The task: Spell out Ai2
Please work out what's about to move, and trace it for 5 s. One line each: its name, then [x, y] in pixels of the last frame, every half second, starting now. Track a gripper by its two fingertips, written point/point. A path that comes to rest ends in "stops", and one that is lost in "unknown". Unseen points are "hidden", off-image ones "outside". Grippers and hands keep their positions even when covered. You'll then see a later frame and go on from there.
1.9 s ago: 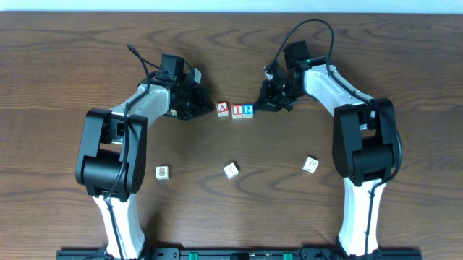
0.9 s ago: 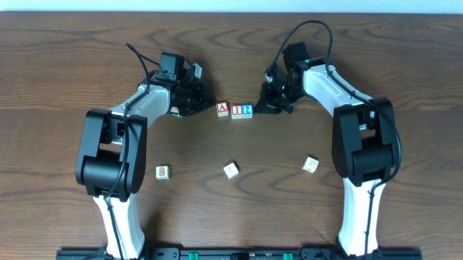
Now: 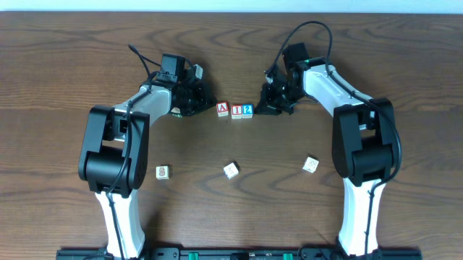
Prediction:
robot's left gripper: [215, 102]/[216, 102] [216, 101]/[216, 101] [217, 101]/[218, 101] [217, 103]/[217, 103] [210, 110]/[210, 109] [209, 115]/[210, 114] [216, 114]/[217, 114] [217, 107]/[217, 107] [217, 106]/[217, 106] [219, 107]/[219, 106] [214, 111]/[215, 111]

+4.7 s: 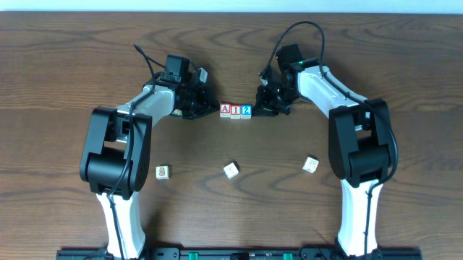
robot's left gripper: [219, 107]/[219, 107] [207, 105]/[208, 104] [177, 79]/[178, 79] [172, 134]/[173, 134] [153, 146]/[190, 150] [145, 157]/[182, 160] [123, 167]/[161, 170] [129, 172]/[164, 174] stops
robot's right gripper: [253, 114]/[253, 114] [263, 113]/[263, 113] [301, 88]/[301, 88] [317, 161]/[318, 161] [309, 183]/[346, 182] [309, 183]/[346, 183] [309, 184]/[346, 183] [309, 184]/[346, 183] [309, 184]/[346, 183] [309, 184]/[346, 183] [326, 165]/[369, 164]

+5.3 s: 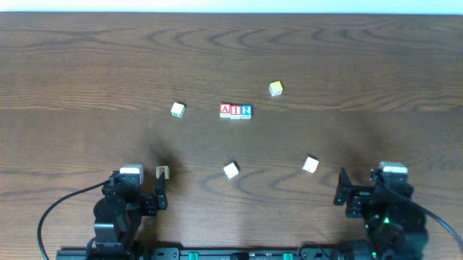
robot's right gripper: [342, 168]/[385, 171] [331, 180]/[369, 183] [324, 183]/[361, 184] stops

